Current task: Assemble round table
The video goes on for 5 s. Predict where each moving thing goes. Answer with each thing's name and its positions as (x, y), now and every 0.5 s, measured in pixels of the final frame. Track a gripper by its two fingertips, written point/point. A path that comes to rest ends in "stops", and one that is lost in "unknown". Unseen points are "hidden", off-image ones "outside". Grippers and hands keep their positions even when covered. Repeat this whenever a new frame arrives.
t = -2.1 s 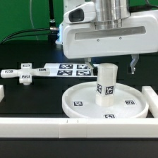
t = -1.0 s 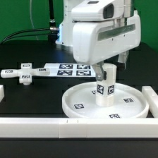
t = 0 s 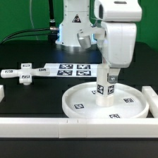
gripper: (113, 82)/(106, 73) (115, 82)/(103, 73) (111, 81)/(104, 75) (107, 81)/(106, 75) (100, 80)/(110, 75) (99, 79)/(113, 76) (97, 78)/(116, 77) (97, 77)/(115, 78) (100, 76)/(114, 80) (98, 75)/(118, 81) (98, 72)/(125, 74)

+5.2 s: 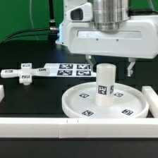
white round tabletop: (105, 103) (100, 103) (87, 104) stops
white cylindrical table leg: (105, 85) (100, 85) (87, 86) stops
gripper: (99, 72)/(125, 75) (74, 66)/(101, 65) (70, 65)/(97, 64) (51, 59)/(78, 56) (40, 63)/(67, 59) (26, 63)/(52, 58) (25, 65)/(47, 58) (22, 67)/(42, 60) (10, 67)/(27, 60) (15, 70)/(32, 62) (16, 72)/(33, 64)

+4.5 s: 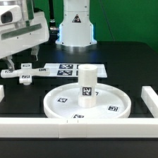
white cross-shaped table base: (25, 73) (25, 73) (25, 73) (25, 73) (26, 73) (31, 66) (38, 55) (58, 41) (78, 36) (91, 39) (90, 44)
gripper: (15, 70)/(32, 62) (16, 72)/(33, 64) (17, 74)/(33, 65) (18, 77)/(34, 68) (19, 78)/(35, 69) (22, 77)/(32, 71) (26, 63)/(39, 57) (67, 37)/(81, 32) (69, 41)/(82, 34) (86, 45)/(96, 37) (86, 50)/(94, 42)

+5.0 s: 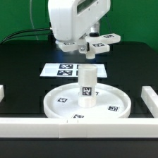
white cross-shaped table base: (90, 44) (86, 47) (84, 50) (82, 53) (84, 53) (85, 55) (86, 57) (86, 59) (86, 59) (87, 59) (88, 59)
gripper: (86, 50)/(94, 42) (82, 54)/(89, 45) (78, 56)/(84, 48) (79, 59)/(85, 51) (83, 59)/(89, 51) (82, 61)/(88, 53) (82, 65)/(88, 57) (83, 65)/(90, 57) (82, 65)/(90, 57) (81, 65)/(95, 57) (78, 64)/(97, 59)

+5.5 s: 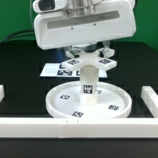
white round tabletop: (89, 101) (90, 101) (95, 101) (97, 102) (99, 102) (100, 103) stops
white cylindrical table leg: (89, 84) (91, 84) (95, 84) (97, 84) (99, 85) (100, 85) stops
white cross-shaped table base: (89, 59) (90, 59) (94, 59) (97, 60) (99, 60) (102, 60) stops
gripper: (80, 63)/(100, 60) (82, 62)/(100, 62) (89, 61)/(100, 64) (99, 59)/(104, 64) (97, 46)/(108, 51) (96, 46)/(114, 49) (92, 49)/(119, 48) (90, 52)/(120, 45) (91, 53)/(117, 45) (96, 57)/(107, 47) (97, 57)/(99, 47)

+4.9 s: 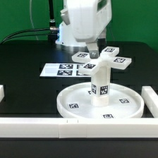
white round tabletop: (100, 103) (100, 103) (100, 103) (100, 103) (100, 102) (97, 100) (93, 100) (93, 100) (95, 101) (97, 101) (101, 101)
white cylindrical table leg: (100, 85) (100, 85) (100, 85) (100, 85) (100, 84) (98, 83) (93, 83) (93, 83) (95, 84) (97, 84) (101, 84)
white cross-shaped table base: (102, 60) (102, 60) (102, 60) (102, 60) (101, 59) (97, 59) (93, 59) (94, 59) (95, 59) (97, 59) (101, 59)
gripper: (96, 56)/(101, 47) (101, 58)/(94, 49) (105, 64)/(99, 54) (105, 65)/(99, 55) (102, 64)/(99, 57) (91, 64)/(100, 56) (84, 63)/(100, 57) (83, 62)/(102, 58) (86, 61)/(105, 60) (89, 60)/(106, 61) (96, 59)/(107, 62)

